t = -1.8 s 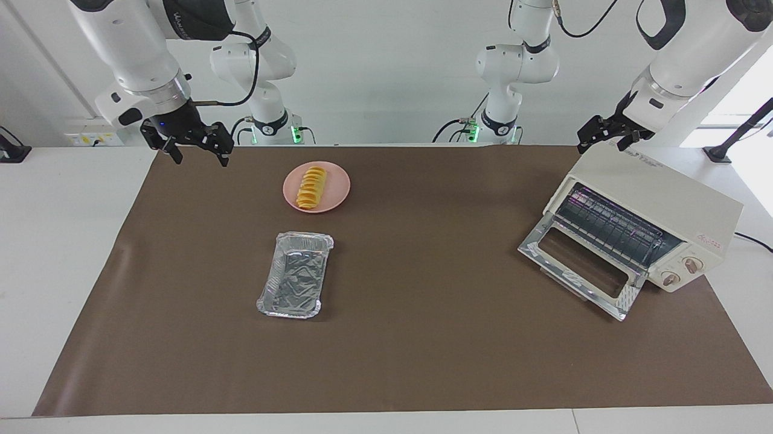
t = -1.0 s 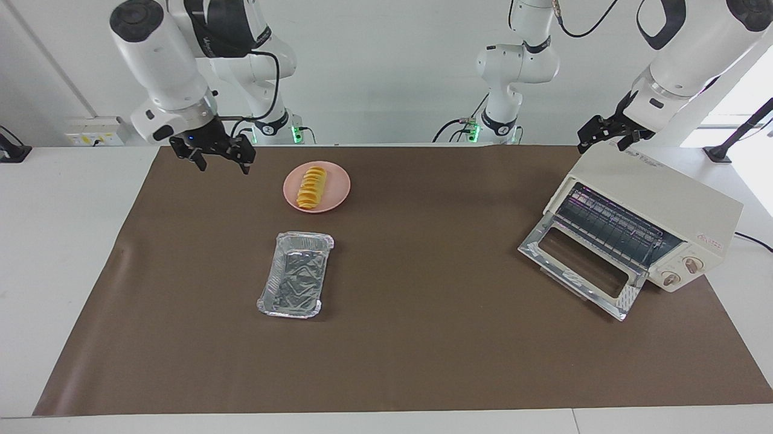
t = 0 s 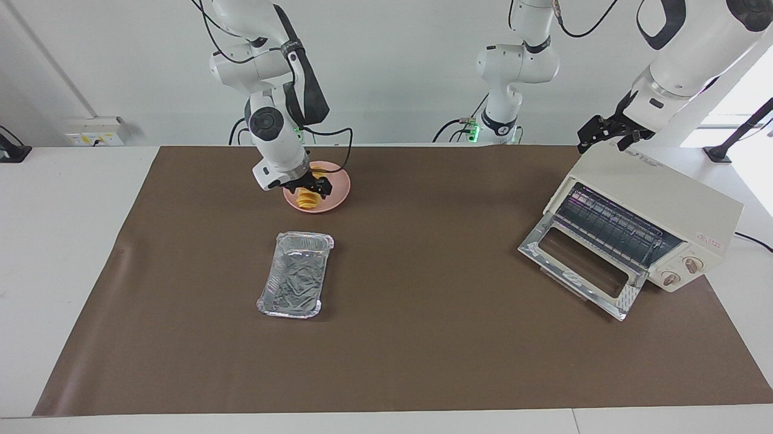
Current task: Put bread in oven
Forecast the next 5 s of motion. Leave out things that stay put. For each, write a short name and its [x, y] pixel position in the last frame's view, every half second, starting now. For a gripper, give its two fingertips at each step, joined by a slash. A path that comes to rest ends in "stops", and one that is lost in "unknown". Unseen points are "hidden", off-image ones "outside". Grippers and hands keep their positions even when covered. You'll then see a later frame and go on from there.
yellow ridged bread loaf: [312, 187] [312, 187] [309, 188] [295, 198] [296, 234] [308, 272] [309, 275] [309, 275] [308, 275] [321, 281] [391, 266]
aluminium foil tray: [296, 275] [296, 275] [296, 275] [296, 275] [296, 275] [297, 274] [298, 271] [298, 271] [297, 271] [312, 276] [384, 260]
robot's right gripper: [294, 191]/[322, 196] [300, 189]/[316, 192] [307, 192]/[310, 193] [283, 208]/[286, 208] [297, 264]/[299, 264] [303, 278]/[307, 278] [274, 273]/[303, 273] [261, 265]/[292, 266] [273, 264]/[279, 264] [280, 267]/[281, 267] [357, 251]/[358, 251]

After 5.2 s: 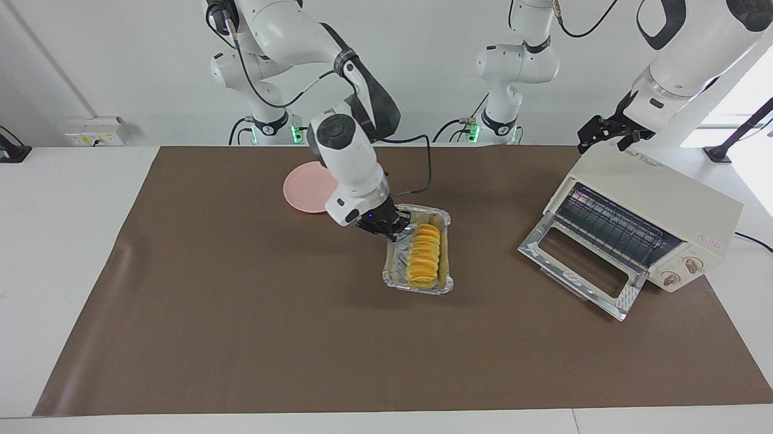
yellow ridged bread loaf: [424, 256] [454, 261] [453, 268] [450, 269] [449, 269] [449, 269] [449, 269] [449, 269] [449, 269] [449, 269] [505, 262]
aluminium foil tray: [418, 250] [449, 256] [447, 262] [445, 264] [444, 264] [444, 264] [444, 264] [444, 264] [444, 264] [444, 264] [505, 258]
robot's left gripper: [584, 150]/[621, 147] [584, 150]/[621, 147] [584, 150]/[621, 147] [583, 150]/[621, 147] [566, 165]/[605, 164] [485, 229]/[525, 230] [433, 258]/[470, 258] [421, 257]/[456, 258] [403, 256]/[435, 258] [414, 261]/[429, 261] [451, 258]/[451, 257]
robot's right gripper: [392, 239]/[393, 239] [422, 247]/[423, 247] [421, 252]/[422, 252] [404, 242]/[426, 241] [291, 212]/[332, 204] [215, 184]/[257, 176] [195, 183]/[238, 179] [186, 177]/[229, 174] [176, 174]/[219, 171] stops

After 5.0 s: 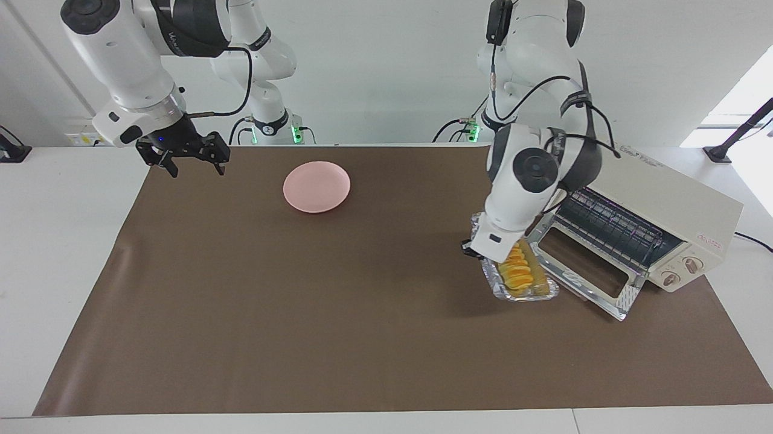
yellow ridged bread loaf: [512, 262] [588, 258] [619, 241] [626, 238] [617, 234] [618, 231] stops
aluminium foil tray: [512, 257] [589, 254] [621, 244] [629, 241] [618, 236] [618, 232] stops
robot's left gripper: [460, 257]/[460, 257] [551, 261]/[551, 261] [592, 253]/[592, 253] [600, 248]/[600, 247] [588, 250]/[588, 249] [587, 247]/[587, 247] [599, 243]/[599, 243] [597, 242]/[597, 242] [596, 245]/[599, 240] [593, 257]/[609, 230] [596, 255]/[621, 231]

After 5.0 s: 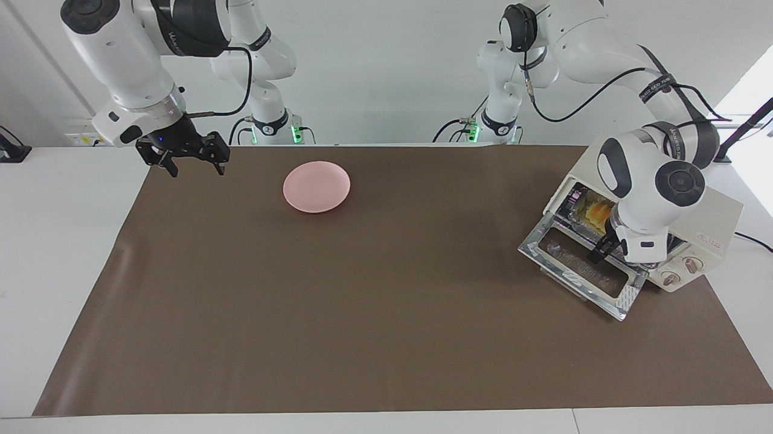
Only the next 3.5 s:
robot's left gripper: [596, 256]/[620, 232] [629, 204]/[661, 186] [603, 175]/[639, 169] [593, 177]/[628, 174] [592, 164]/[628, 162] [586, 168]/[622, 165] [585, 170]/[622, 168] [572, 172]/[610, 172]

